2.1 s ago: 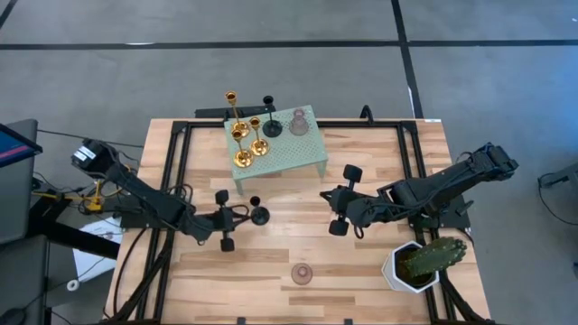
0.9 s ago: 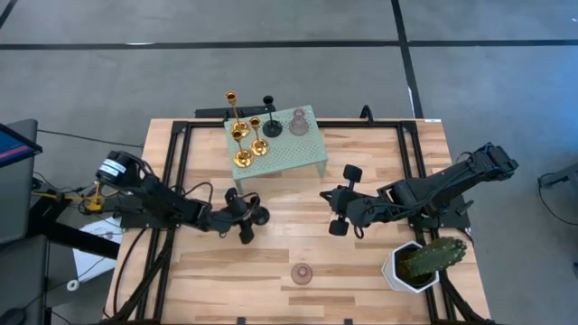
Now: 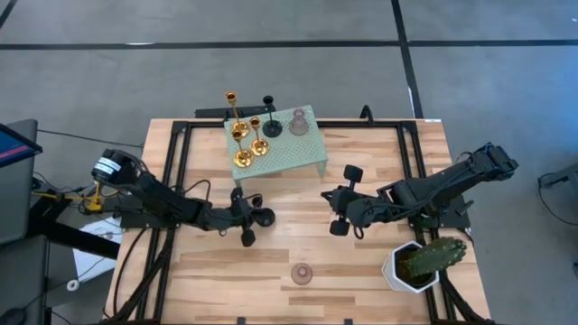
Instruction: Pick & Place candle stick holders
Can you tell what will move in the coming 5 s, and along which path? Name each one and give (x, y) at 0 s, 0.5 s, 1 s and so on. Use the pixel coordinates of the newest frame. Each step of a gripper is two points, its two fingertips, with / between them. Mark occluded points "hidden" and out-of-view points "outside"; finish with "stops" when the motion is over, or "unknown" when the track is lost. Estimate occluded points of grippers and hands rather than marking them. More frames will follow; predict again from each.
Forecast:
black candlestick holder: (264, 212) (270, 210) (274, 211) (274, 211) (275, 208) (278, 200) (280, 163) (279, 155) (279, 146) (278, 139) (280, 139)
robot's left gripper: (266, 213)/(266, 214) (273, 210)/(273, 211) (277, 212)/(277, 212) (277, 212)/(277, 212) (277, 211)/(277, 213) (267, 211)/(267, 215) (252, 215)/(252, 217) stops
robot's right gripper: (322, 194)/(322, 194) (304, 208)/(304, 208) (289, 208)/(289, 205) (267, 211)/(267, 199) (265, 207)/(265, 206) (270, 197)/(270, 197) (273, 158)/(273, 158) (279, 129)/(279, 129) stops

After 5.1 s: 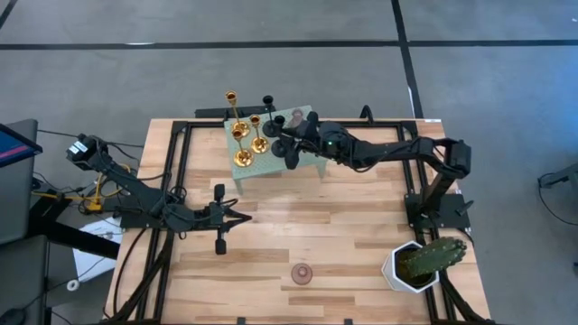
robot's right gripper: (276, 134)/(278, 131) (277, 145)/(283, 133) (287, 161)/(291, 147) (288, 180)/(289, 168) (290, 182)/(291, 175) (290, 185)/(290, 182) (307, 208)/(307, 208) (320, 237)/(320, 237) (309, 256)/(309, 255) (308, 270)/(306, 256) (304, 283)/(301, 265)

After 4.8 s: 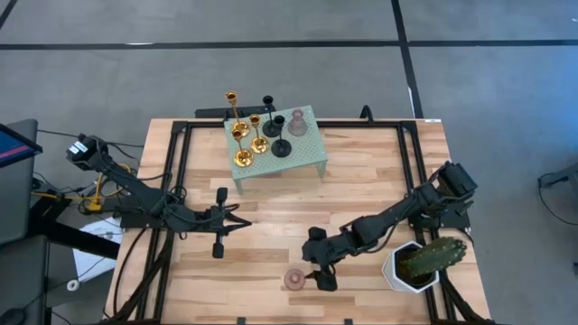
pink glass candle holder: (294, 279) (294, 279) (294, 279) (294, 279) (294, 279) (294, 279) (297, 275) (305, 247) (306, 235) stops
robot's left gripper: (251, 224)/(251, 224) (251, 224)/(251, 224) (250, 252)/(250, 252) (262, 280)/(262, 281) (278, 291)/(278, 291) (290, 294)/(290, 294) (302, 291)/(302, 291) (310, 259)/(310, 259) (313, 244)/(313, 244) (287, 244)/(287, 244) (272, 239)/(272, 239)
robot's right gripper: (306, 280)/(303, 262) (299, 283)/(297, 265) (297, 279)/(295, 261) (293, 263)/(293, 262) (289, 241)/(289, 241) (300, 215)/(300, 215) (307, 205)/(307, 205) (314, 208)/(314, 208) (329, 228)/(329, 228) (322, 235)/(322, 235) (311, 239)/(313, 229)

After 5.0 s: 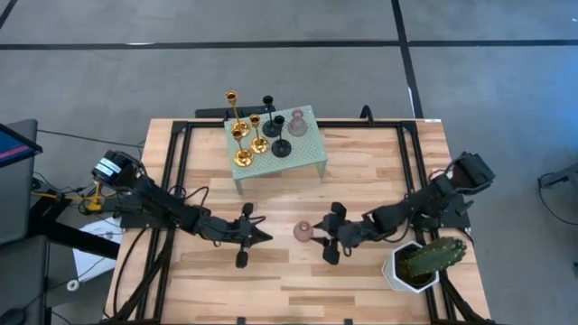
pink glass candle holder: (303, 231) (303, 231) (303, 231) (303, 222) (305, 200) (306, 177) (307, 155) (308, 147) stops
robot's right gripper: (311, 239)/(313, 229) (301, 238)/(305, 223) (296, 232)/(300, 219) (297, 231)/(299, 223) (292, 223)/(295, 214) (298, 181)/(301, 172) (299, 149)/(303, 141) (300, 140)/(304, 134) (299, 143)/(304, 136) (302, 139)/(308, 129) (326, 146)/(326, 142)

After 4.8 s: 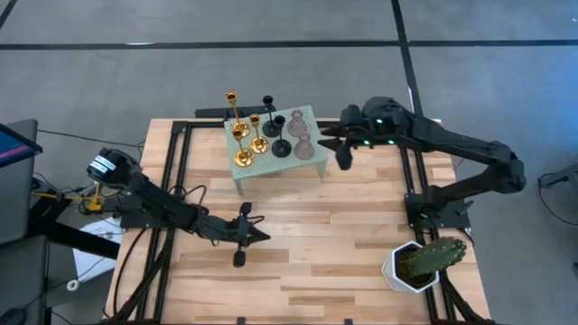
robot's left gripper: (270, 239)/(270, 239) (251, 224)/(251, 224) (249, 203)/(249, 203) (232, 188)/(232, 188) (215, 177)/(215, 177) (207, 173)/(207, 173) stops
robot's right gripper: (317, 141)/(320, 133) (340, 156)/(340, 155) (348, 163)/(348, 163) (364, 155)/(364, 155) (375, 149)/(375, 149) (387, 147)/(387, 147) (404, 150)/(404, 150) (420, 154)/(420, 154) (417, 155)/(417, 155) (397, 165)/(397, 165) (372, 187)/(372, 187)

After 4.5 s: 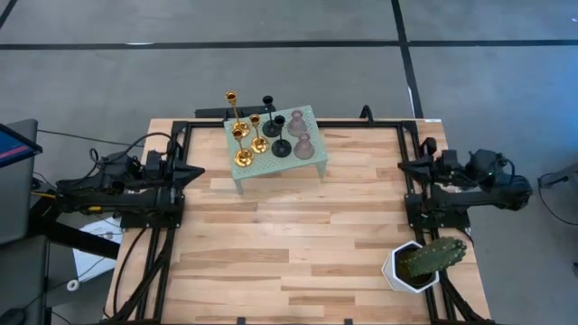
robot's left gripper: (206, 170)/(206, 170) (206, 170)/(206, 171) (207, 171)/(207, 171) (209, 174)/(209, 174) (221, 182)/(221, 182) (226, 192)/(226, 192) (226, 191)/(226, 191) (230, 199)/(230, 199) stops
robot's right gripper: (398, 165)/(398, 165) (373, 185)/(373, 185) (364, 194)/(364, 194) stops

